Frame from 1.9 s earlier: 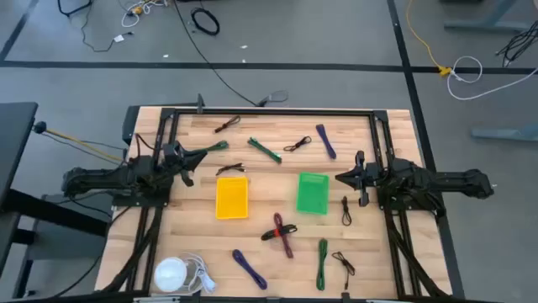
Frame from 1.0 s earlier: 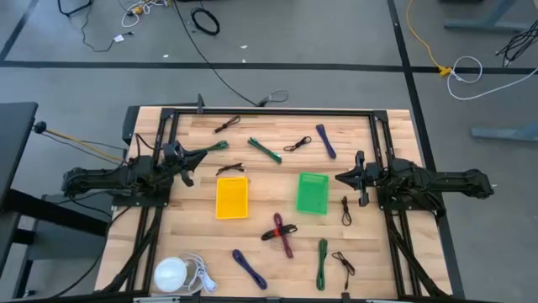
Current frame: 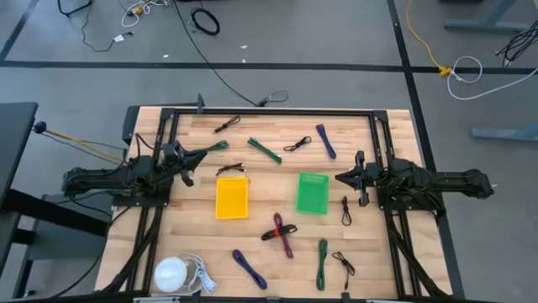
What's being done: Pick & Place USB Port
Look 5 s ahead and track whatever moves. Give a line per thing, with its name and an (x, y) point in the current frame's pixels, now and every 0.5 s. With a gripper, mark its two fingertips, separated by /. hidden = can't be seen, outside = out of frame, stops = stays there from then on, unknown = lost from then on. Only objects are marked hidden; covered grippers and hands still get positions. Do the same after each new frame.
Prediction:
blue coiled cable: (326, 141) (326, 141) (326, 141) (326, 141) (326, 141) (326, 141) (326, 141) (325, 136) (323, 130) (315, 168) (313, 183)
robot's right gripper: (335, 178)/(335, 177) (339, 168)/(339, 167) (349, 128)/(350, 128) (335, 130)/(337, 128) (328, 141)/(332, 136) (324, 148)/(332, 141) (323, 152)/(331, 145) (330, 148)/(331, 148) (327, 134)/(327, 134) (320, 178)/(320, 177) (313, 195)/(313, 195)

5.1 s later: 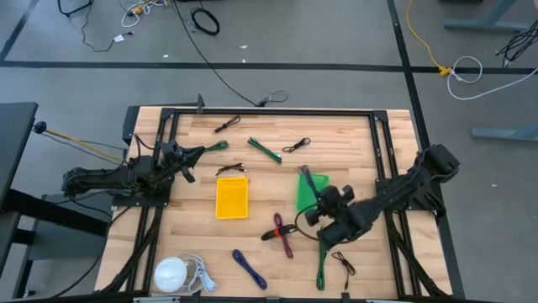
green coiled cable: (209, 149) (209, 149) (209, 149) (209, 149) (209, 149) (209, 149) (209, 149) (209, 149) (211, 149) (226, 143) (237, 145)
robot's left gripper: (205, 148)/(206, 149) (205, 148)/(206, 149) (205, 148)/(206, 149) (205, 148)/(206, 149) (205, 148)/(206, 149) (206, 148)/(208, 150) (206, 135)/(214, 145) (205, 141)/(211, 150) (208, 149)/(208, 149) (231, 137)/(232, 137) (244, 147)/(244, 148)
robot's right gripper: (317, 193)/(317, 193) (321, 192)/(322, 192) (315, 194)/(316, 194) (314, 195)/(319, 193) (315, 174)/(321, 170) (302, 147)/(307, 142) (274, 151)/(277, 145) (271, 161)/(273, 154) (270, 161)/(272, 154) (268, 159)/(270, 153) (254, 155)/(256, 148)

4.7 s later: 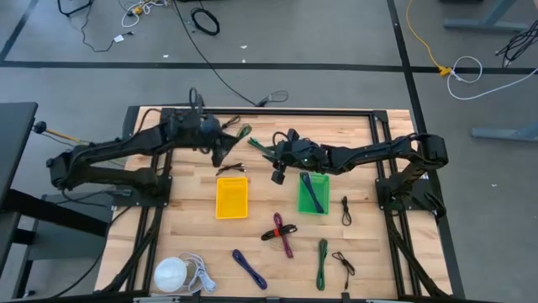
green coiled cable: (232, 141) (240, 147) (246, 151) (252, 151) (259, 149) (266, 148) (308, 176) (312, 189) (314, 194) stops
robot's left gripper: (238, 140)/(238, 141) (245, 149)/(245, 150) (250, 151)/(250, 151) (254, 156)/(254, 156) (254, 154)/(254, 157) (242, 144)/(243, 148) (233, 145)/(234, 149) stops
robot's right gripper: (262, 155)/(265, 148) (253, 154)/(255, 146) (252, 155)/(253, 148) (252, 148)/(254, 141) (253, 146)/(253, 145) (266, 145)/(267, 144) (303, 168)/(304, 167) (312, 183)/(312, 182) (315, 191)/(315, 191) (312, 189)/(316, 184) (308, 181)/(313, 174)

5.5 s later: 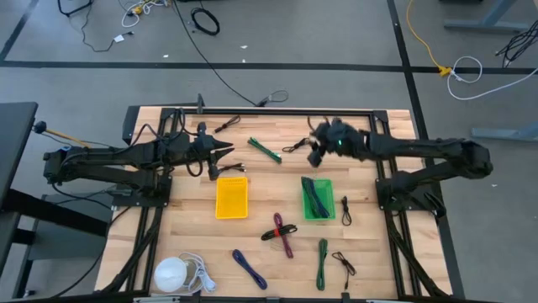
black USB cable: (296, 145) (296, 145) (296, 145) (296, 145) (296, 145) (298, 147) (301, 149) (294, 155) (284, 161) (274, 167) (277, 171)
robot's left gripper: (233, 145)/(235, 149) (233, 145)/(235, 149) (233, 145)/(235, 149) (234, 146)/(235, 150) (234, 147)/(235, 151) (234, 147)/(235, 151) (234, 147)/(235, 151) (234, 147)/(235, 151) (235, 146)/(236, 149) (238, 149)/(238, 153) (250, 157)/(250, 162)
robot's right gripper: (305, 138)/(310, 132) (299, 134)/(302, 129) (294, 142)/(296, 135) (292, 150)/(295, 139) (292, 151)/(294, 140) (293, 155)/(295, 145) (293, 152)/(293, 152) (287, 141)/(287, 141) (280, 145)/(280, 145) (272, 170)/(272, 170) (274, 171)/(274, 171)

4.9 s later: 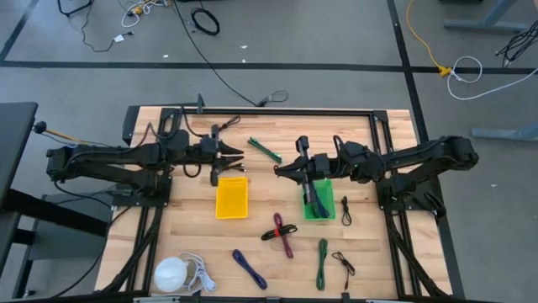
black USB cable: (278, 171) (272, 172) (267, 171) (264, 171) (260, 170) (259, 169) (259, 167) (259, 165) (251, 163) (242, 162) (232, 161)
robot's left gripper: (247, 154)/(246, 159) (259, 166)/(258, 170) (259, 171)/(258, 175) (261, 164)/(259, 177) (260, 163)/(258, 176) (265, 162)/(263, 176) (267, 166)/(267, 171) (268, 162)/(268, 165) (260, 151)/(260, 154) (241, 151)/(242, 153) (230, 162)/(231, 164)
robot's right gripper: (275, 171)/(275, 171) (268, 173)/(268, 173) (264, 171)/(264, 171) (258, 171)/(258, 171) (257, 171)/(257, 171) (256, 171)/(256, 171) (256, 171)/(256, 171) (256, 168)/(256, 165) (263, 157)/(264, 152) (273, 140)/(275, 136) (281, 122)/(283, 118)

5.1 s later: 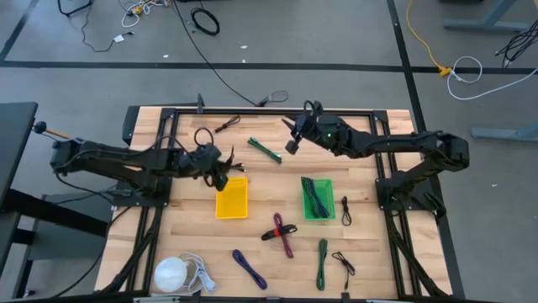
black USB cable: (230, 161) (229, 177) (229, 191) (233, 196) (237, 200) stops
robot's left gripper: (230, 167)/(231, 168) (224, 191)/(225, 192) (231, 201)/(232, 202) (229, 201)/(234, 204) (230, 188)/(235, 192) (221, 156)/(225, 160) (217, 133)/(221, 137) (211, 126)/(215, 129) (215, 125)/(219, 129) (222, 134)/(225, 138) (229, 126)/(233, 130)
robot's right gripper: (282, 119)/(284, 116) (286, 112)/(288, 109) (287, 110)/(289, 107) (287, 111)/(289, 107) (287, 111)/(289, 108) (284, 117)/(286, 114) (276, 141)/(277, 137) (271, 160)/(271, 155) (270, 162)/(271, 157) (271, 162)/(271, 157) (271, 172)/(271, 167)

